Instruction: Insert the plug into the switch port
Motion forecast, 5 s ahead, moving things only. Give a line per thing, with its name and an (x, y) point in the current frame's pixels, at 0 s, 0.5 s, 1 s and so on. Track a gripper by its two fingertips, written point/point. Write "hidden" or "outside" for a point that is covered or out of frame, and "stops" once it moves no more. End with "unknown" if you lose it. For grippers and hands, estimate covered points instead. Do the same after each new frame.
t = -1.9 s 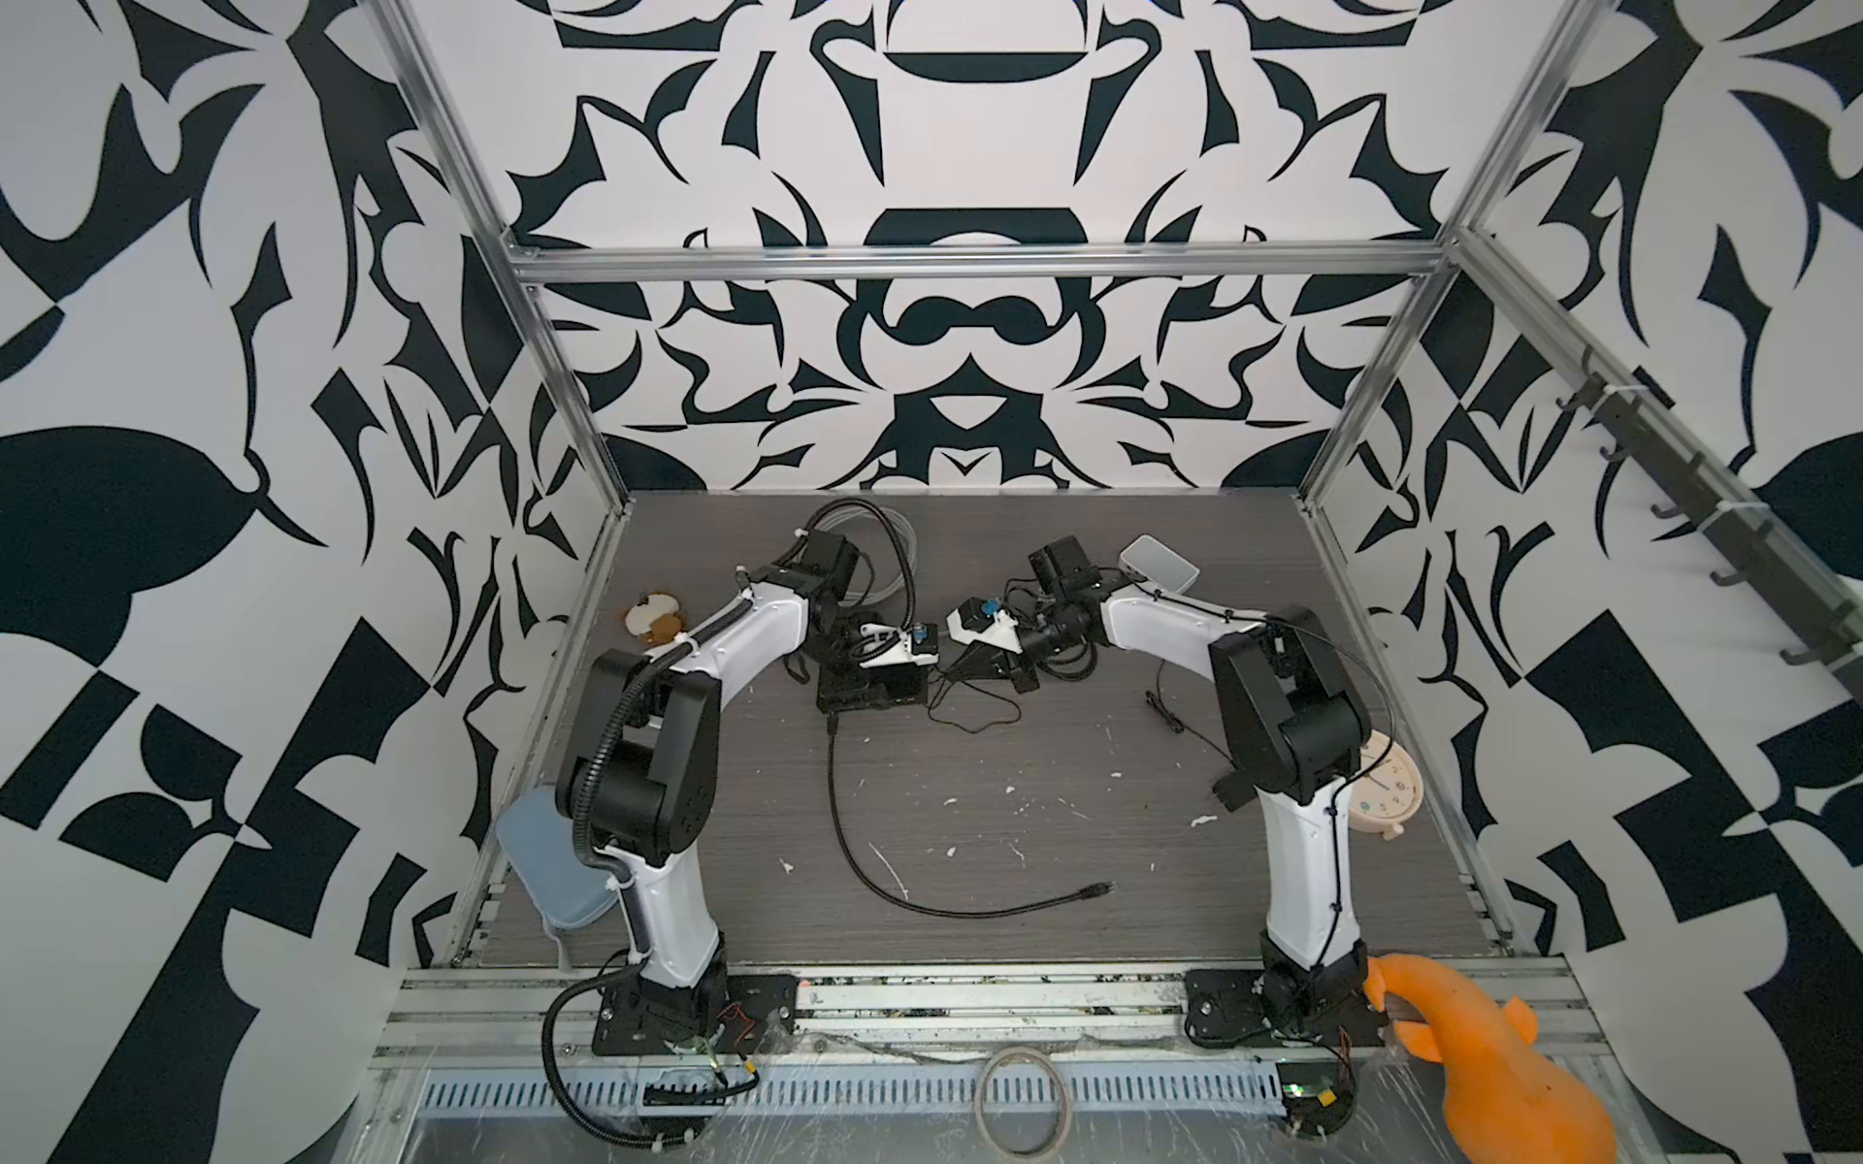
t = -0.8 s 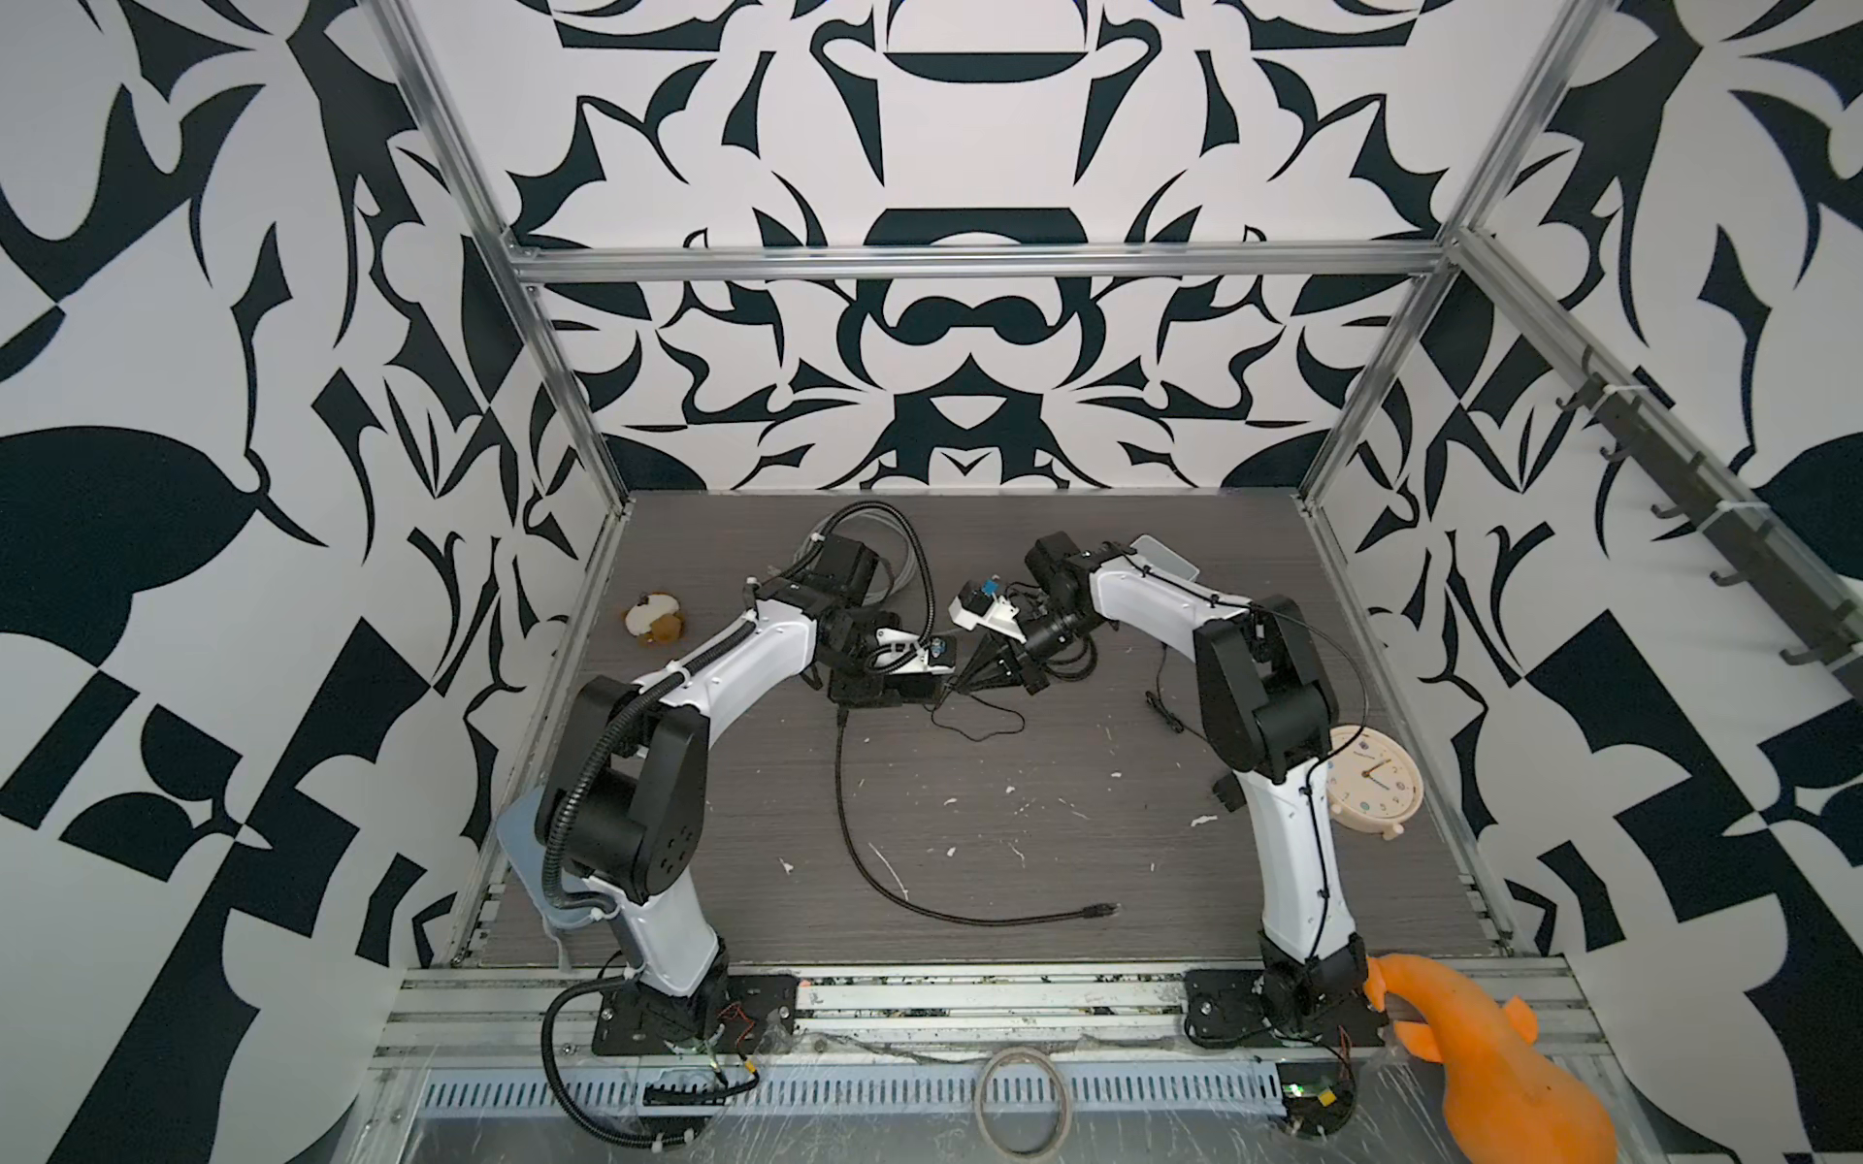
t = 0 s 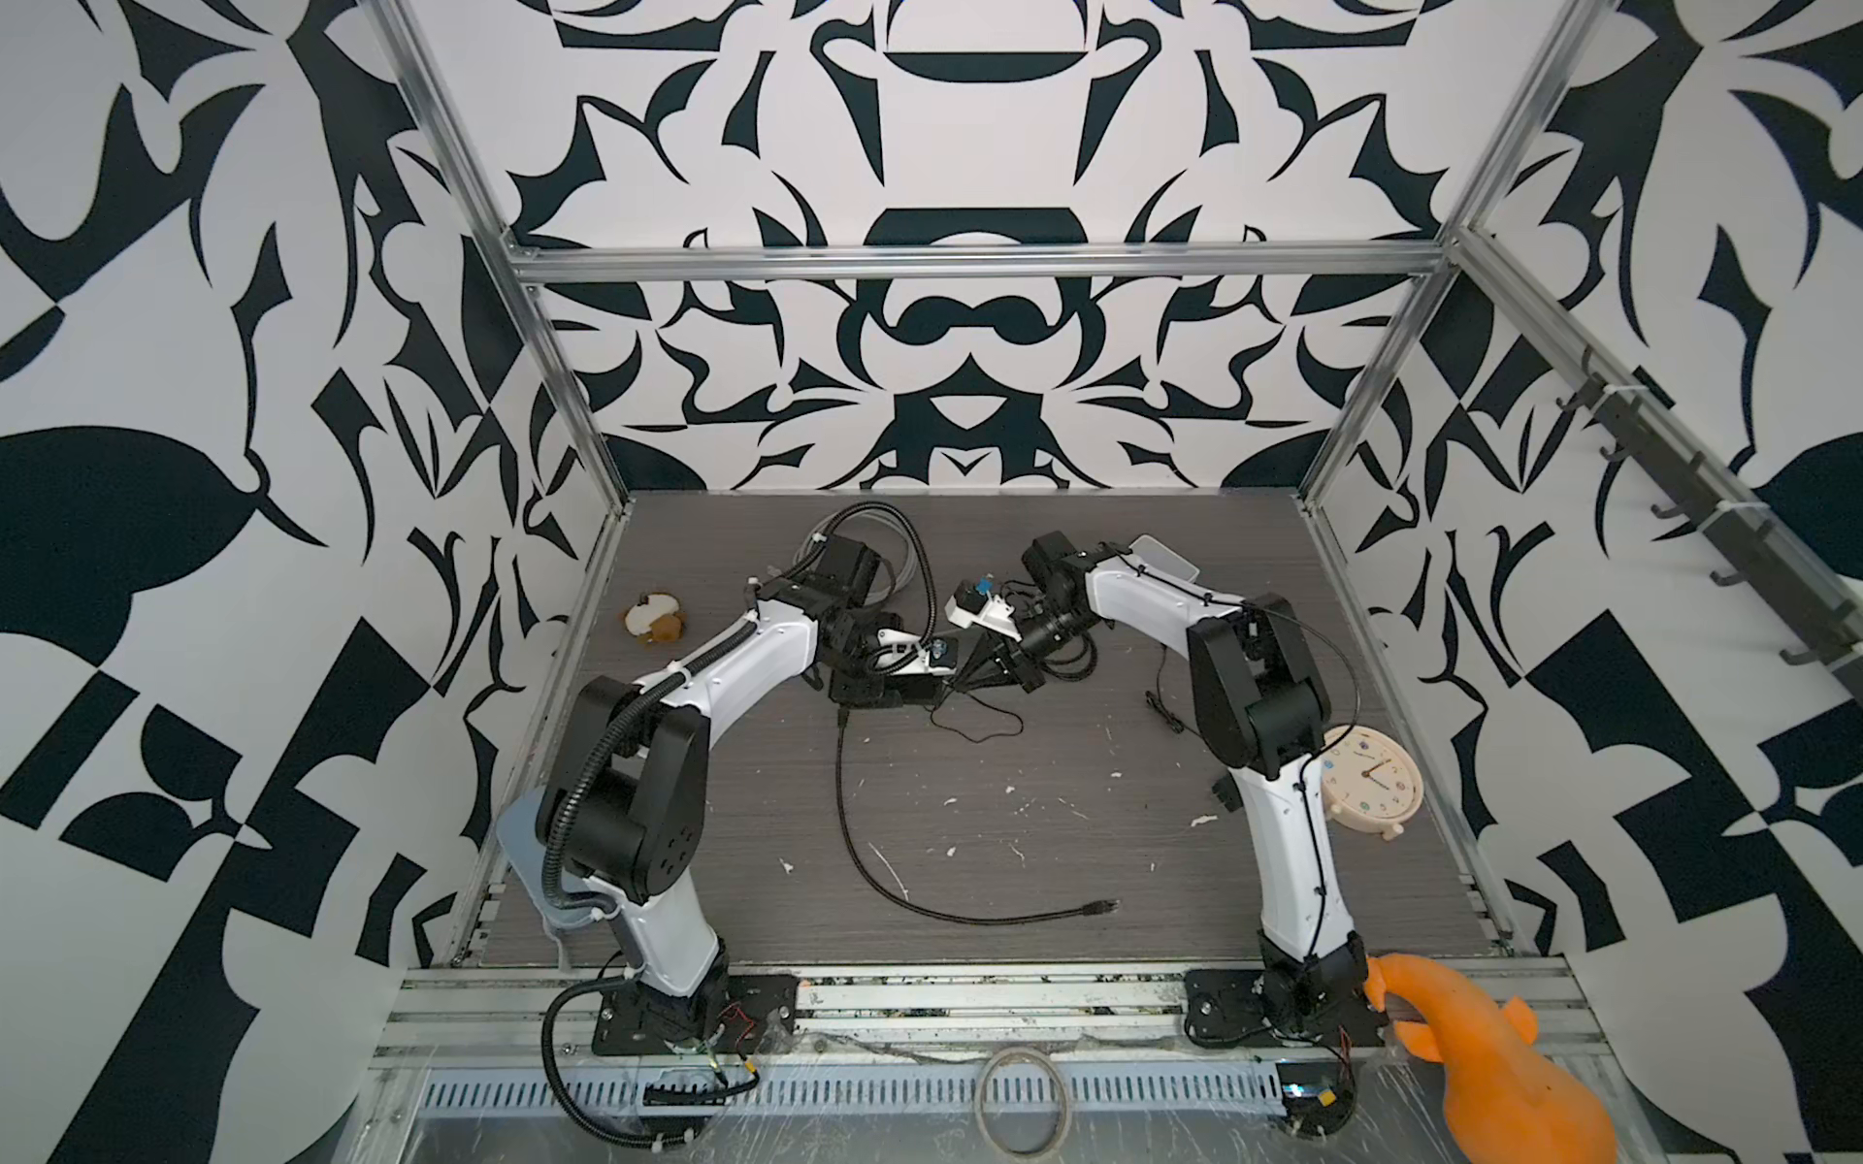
black network switch: (882, 684) (882, 684) (882, 684) (882, 684) (882, 684) (882, 684) (884, 682) (890, 688) (863, 699) stops
robot's left gripper: (904, 654)/(899, 701) (901, 653)/(896, 700) (901, 653)/(896, 700) (901, 653)/(897, 700) (903, 652)/(898, 700) (904, 652)/(899, 699) (905, 646)/(898, 694) (914, 653)/(903, 700) (875, 669)/(870, 716) (861, 685)/(858, 731) (859, 676)/(858, 723)
robot's right gripper: (956, 688)/(956, 687) (954, 689)/(954, 689) (952, 688)/(952, 688) (951, 685)/(951, 685) (952, 686)/(952, 686) (951, 690)/(951, 689) (950, 686)/(950, 686) (949, 687)/(949, 687) (994, 701)/(996, 699) (986, 683)/(1001, 682) (976, 692)/(995, 690)

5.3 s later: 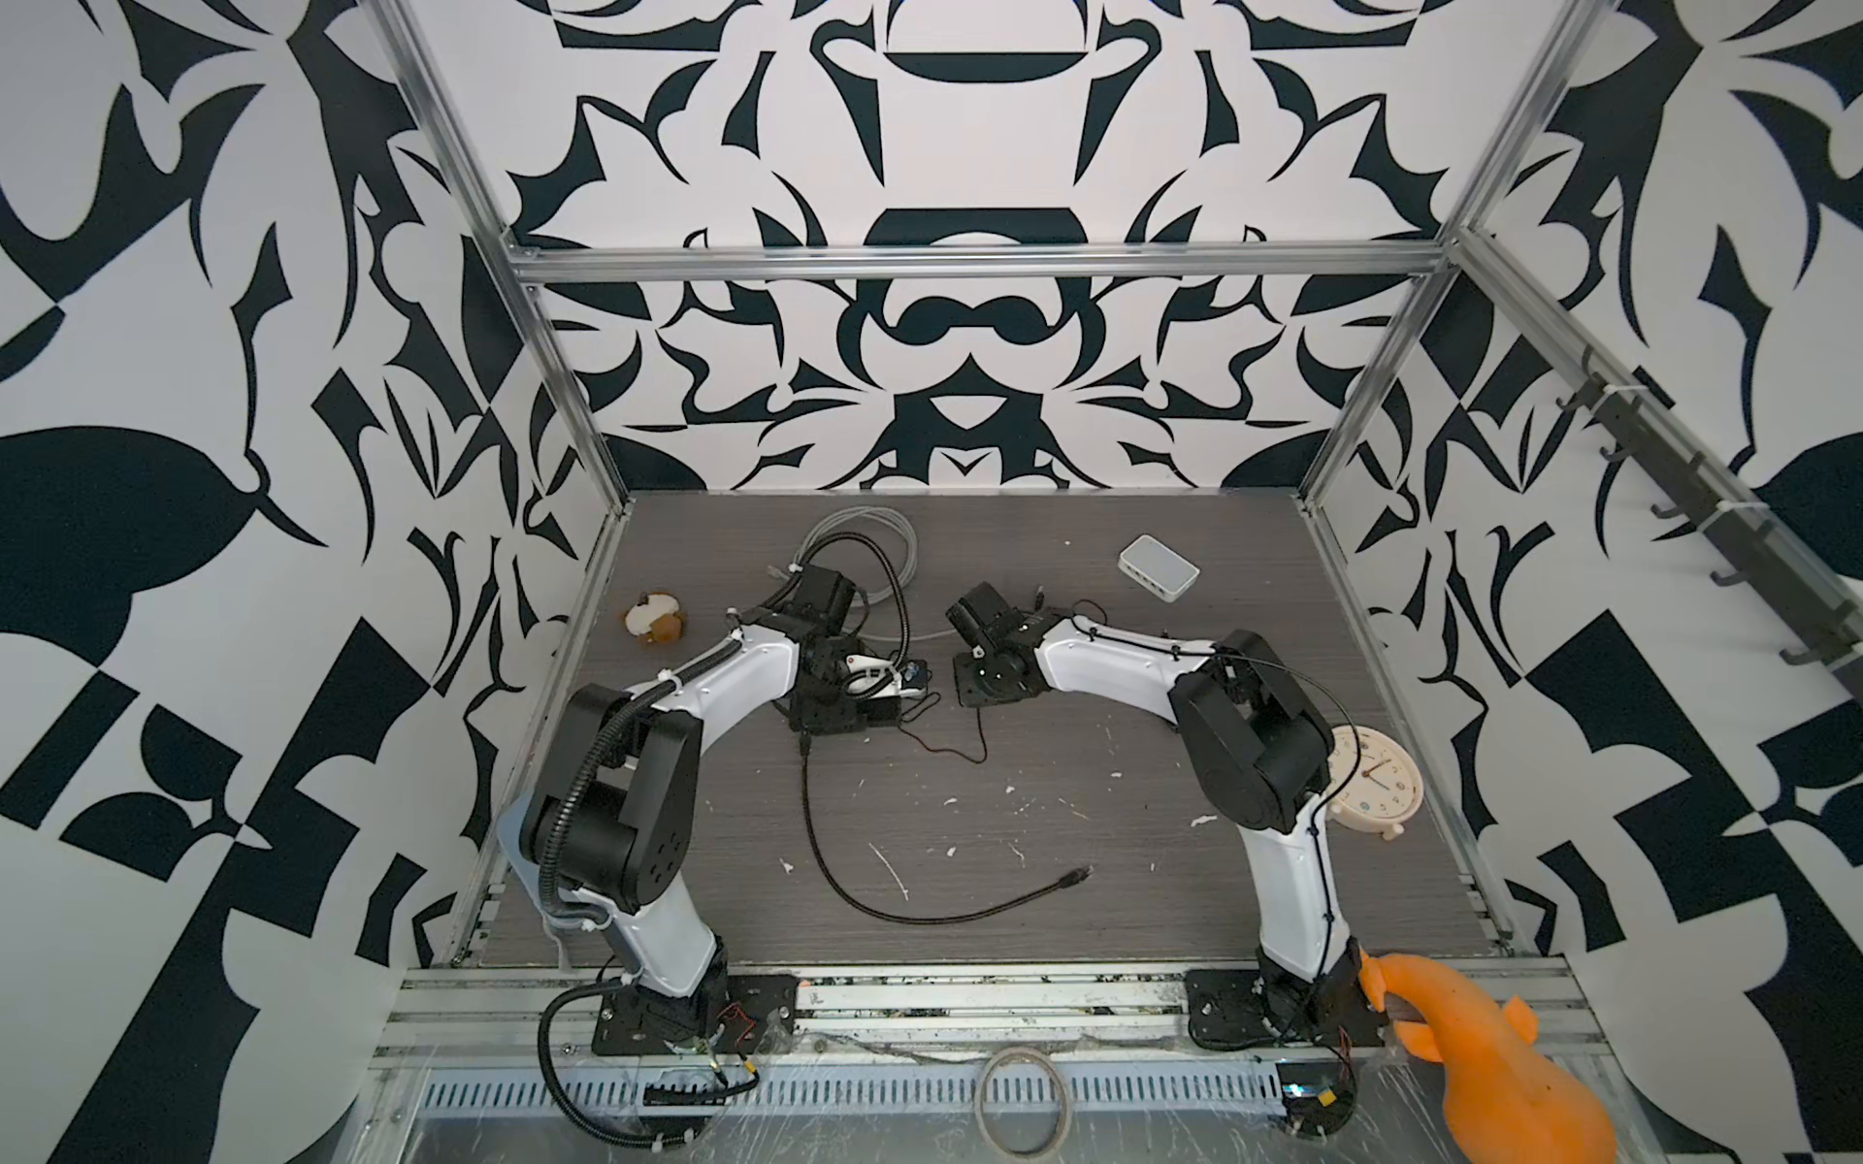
robot's left gripper: (858, 677)/(858, 724) (859, 670)/(859, 717) (866, 672)/(866, 720) (872, 675)/(872, 723) (878, 675)/(877, 723) (884, 679)/(881, 728) (885, 678)/(881, 728) (882, 679)/(877, 728) (865, 717)/(860, 763) (880, 672)/(882, 743) (890, 616)/(917, 684)
robot's right gripper: (973, 689)/(986, 687) (982, 686)/(982, 686) (989, 695)/(989, 695) (969, 696)/(969, 696) (947, 697)/(947, 697) (948, 714)/(948, 714) (947, 720)/(947, 720) (946, 715)/(946, 715) (962, 710)/(962, 710) stops

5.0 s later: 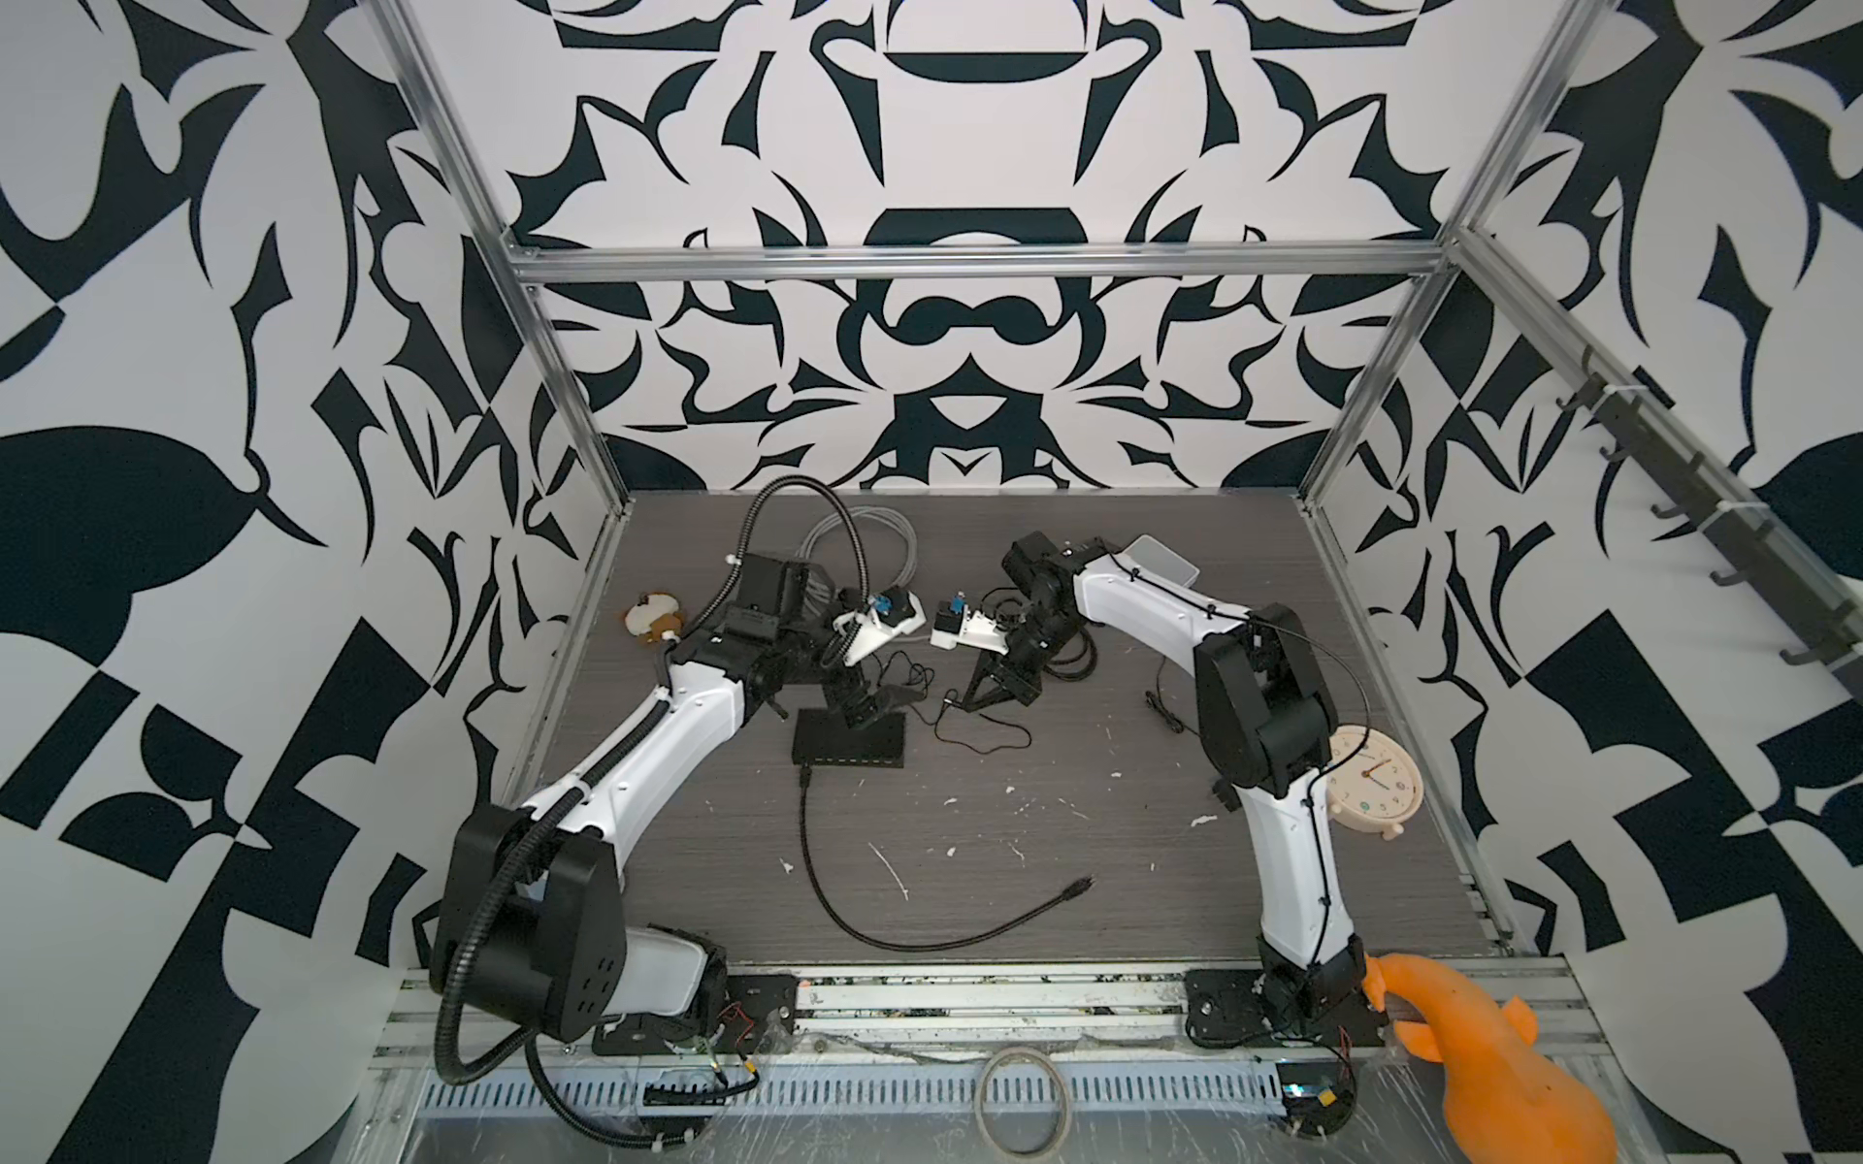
robot's left gripper: (893, 625)/(918, 694) (820, 521)/(883, 558) (868, 645)/(896, 627) (924, 687)/(942, 667) (938, 683)/(949, 670) stops
robot's right gripper: (967, 706)/(967, 706) (974, 698)/(974, 698) (969, 684)/(969, 684) (959, 687)/(959, 687) (955, 688)/(955, 687) (955, 687)/(955, 687) (971, 714)/(974, 700) (965, 704)/(973, 683) (948, 684)/(952, 669) (945, 696)/(947, 683) (945, 691)/(946, 684)

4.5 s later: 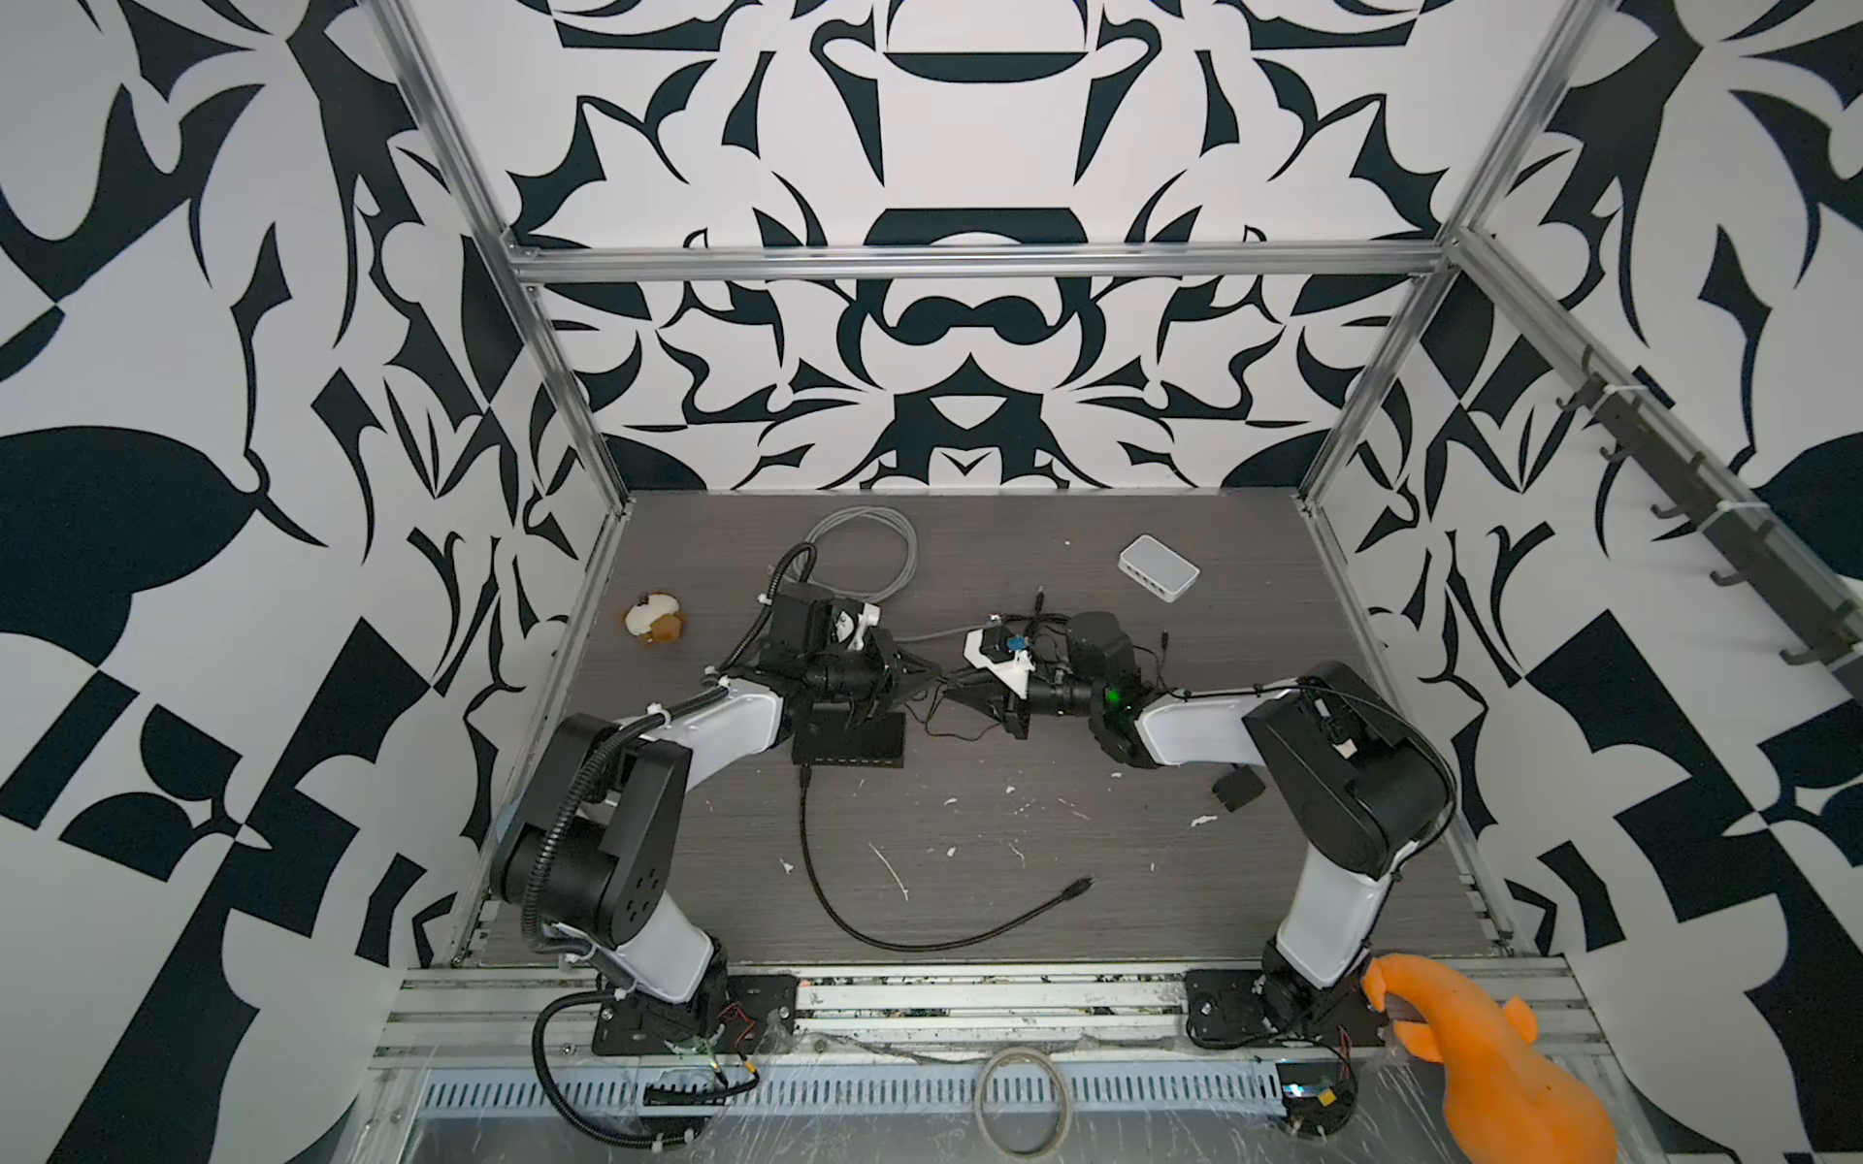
robot's left gripper: (938, 674)/(939, 671) (938, 675)/(939, 673) (938, 676)/(939, 673) (829, 669)/(851, 643) (785, 745)/(812, 716) (790, 747)/(817, 719) (790, 740)/(817, 713) (791, 739)/(818, 713) (791, 732)/(818, 709) stops
robot's right gripper: (945, 696)/(947, 683) (945, 691)/(946, 684) (945, 685)/(945, 685) (947, 724)/(947, 723) (928, 742)/(928, 741) (919, 744)/(920, 744) (918, 745)/(918, 744) (915, 749)/(915, 749) (910, 757)/(910, 757) stops

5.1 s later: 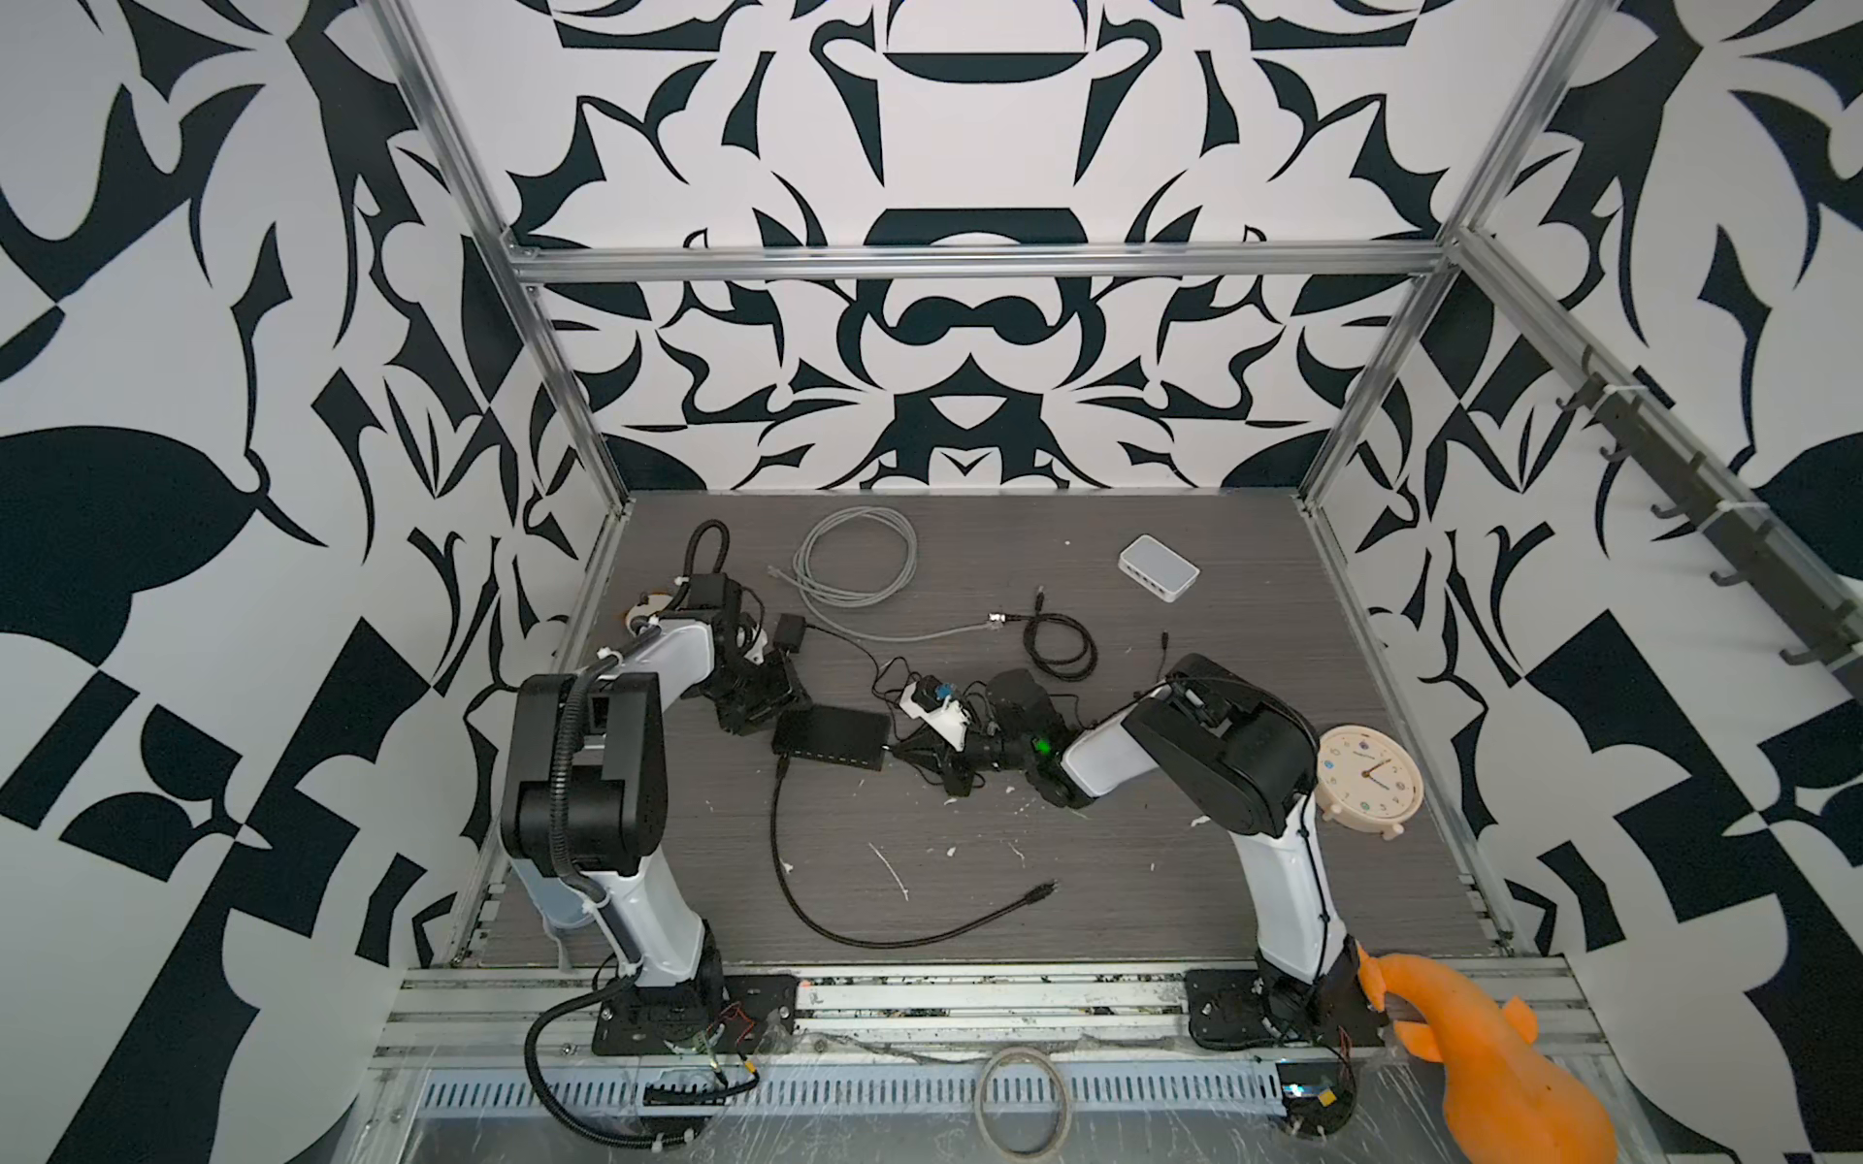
thick black ethernet cable: (844, 937) (835, 937) (806, 925) (792, 917) (788, 914) (796, 915) (851, 924) (887, 927) stops
robot's left gripper: (783, 722)/(811, 707) (783, 712)/(811, 704) (785, 697)/(812, 694) (784, 683)/(807, 682) (781, 687)/(812, 682) (787, 690)/(813, 683) (788, 698)/(816, 688) (791, 733)/(820, 715) stops
robot's right gripper: (897, 755)/(898, 754) (892, 753)/(892, 753) (880, 751)/(880, 751) (870, 742)/(870, 742) (871, 736)/(871, 736) (875, 726)/(876, 725) (891, 698)/(894, 696) (929, 669)/(939, 659) (919, 700)/(922, 680) (921, 712)/(919, 692) (912, 713)/(909, 698)

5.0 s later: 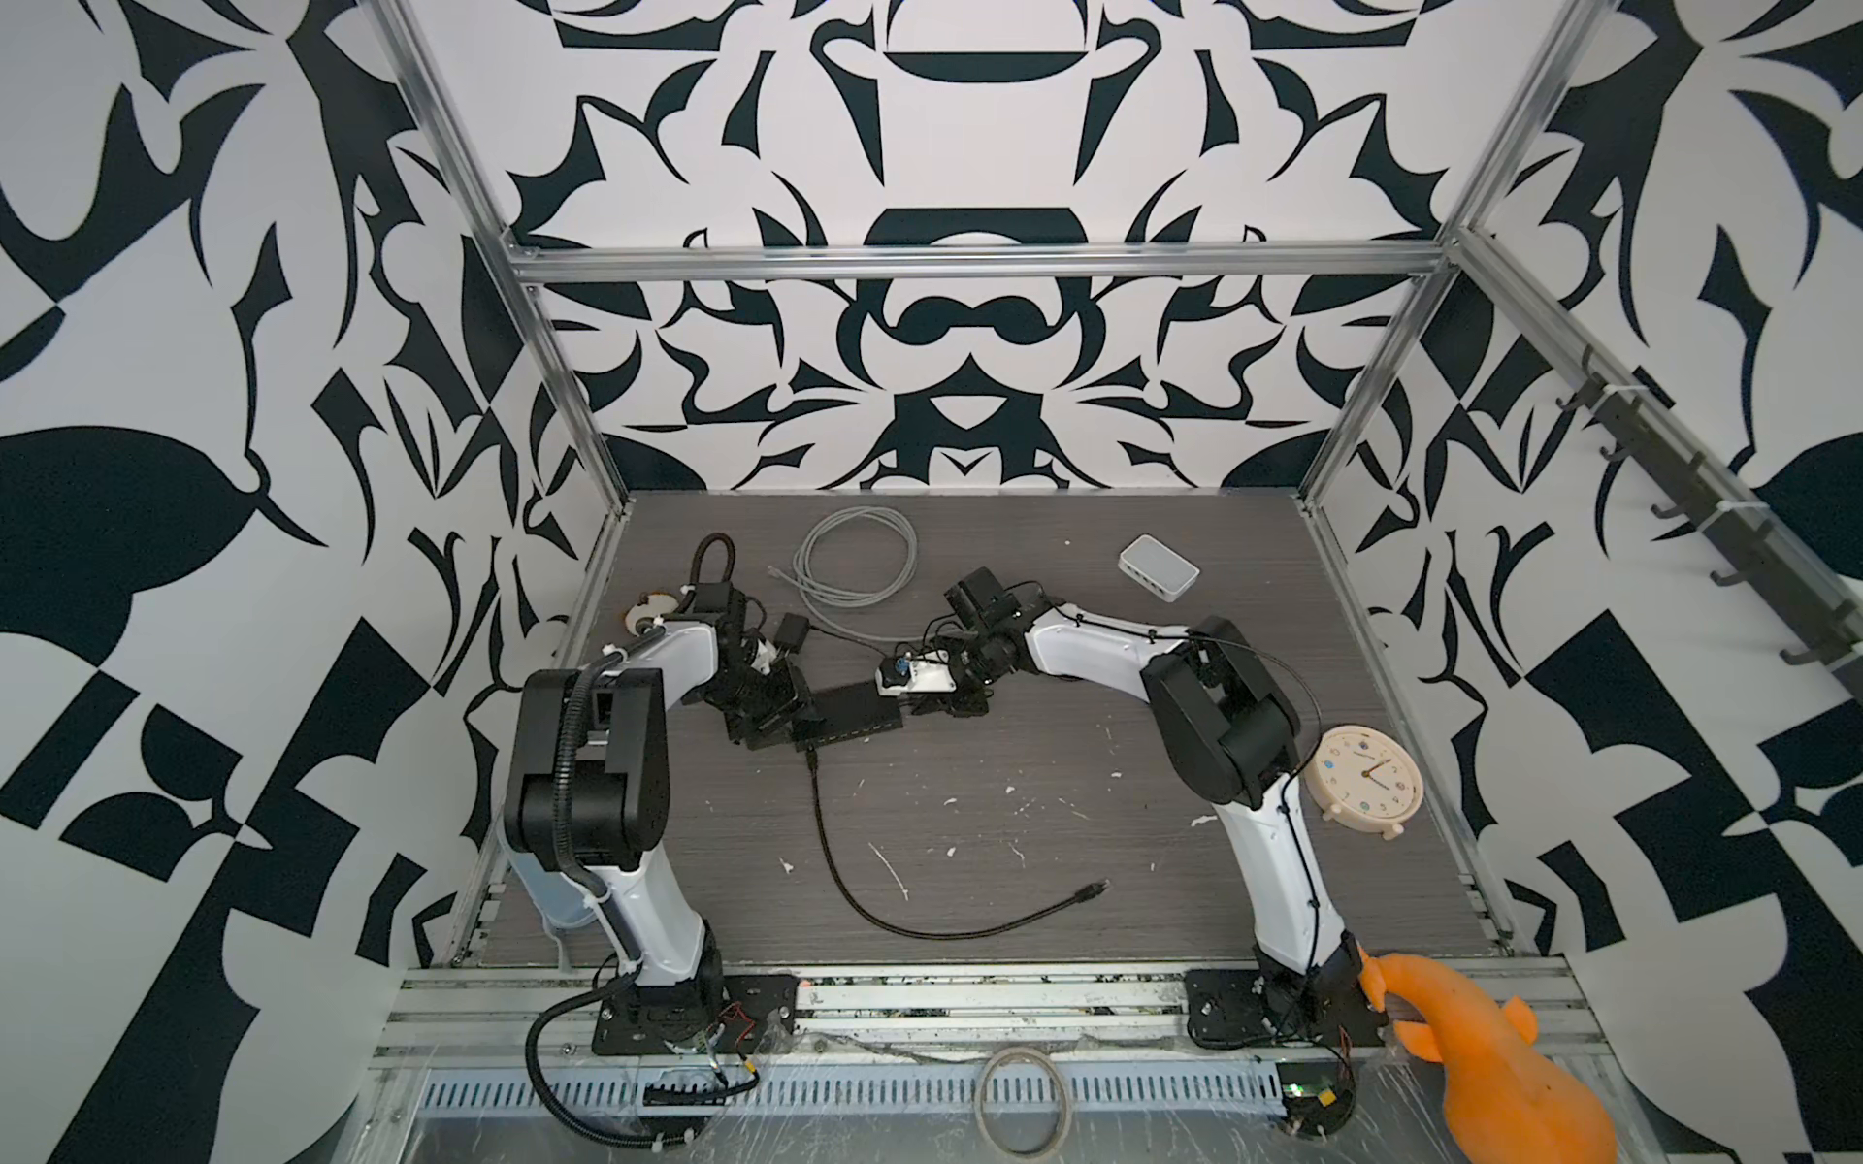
black network switch: (847, 710) (847, 710) (847, 710) (828, 710) (797, 701) (758, 687) (732, 683) stops
thick black ethernet cable: (888, 925) (888, 925) (888, 925) (865, 918) (817, 900) (740, 881) (688, 879) stops
thin black power cord with plug and adapter: (902, 675) (902, 675) (902, 675) (890, 675) (869, 678) (840, 684) (821, 691) (821, 693) (819, 693) (806, 698) (798, 703)
robot's left gripper: (793, 740)/(822, 721) (794, 742)/(823, 724) (799, 741)/(825, 725) (794, 740)/(823, 723) (712, 706)/(749, 679) (681, 696)/(720, 666) (682, 701)/(721, 671) (686, 703)/(725, 673) (704, 704)/(745, 678) stops
robot's right gripper: (912, 713)/(909, 698) (908, 708)/(908, 708) (905, 710)/(905, 709) (905, 710)/(905, 710) (869, 699)/(869, 699) (815, 710)/(815, 709) (771, 710)/(784, 696) (828, 625)/(851, 607) (838, 681)/(861, 669) (792, 713)/(814, 700) (805, 677)/(827, 664)

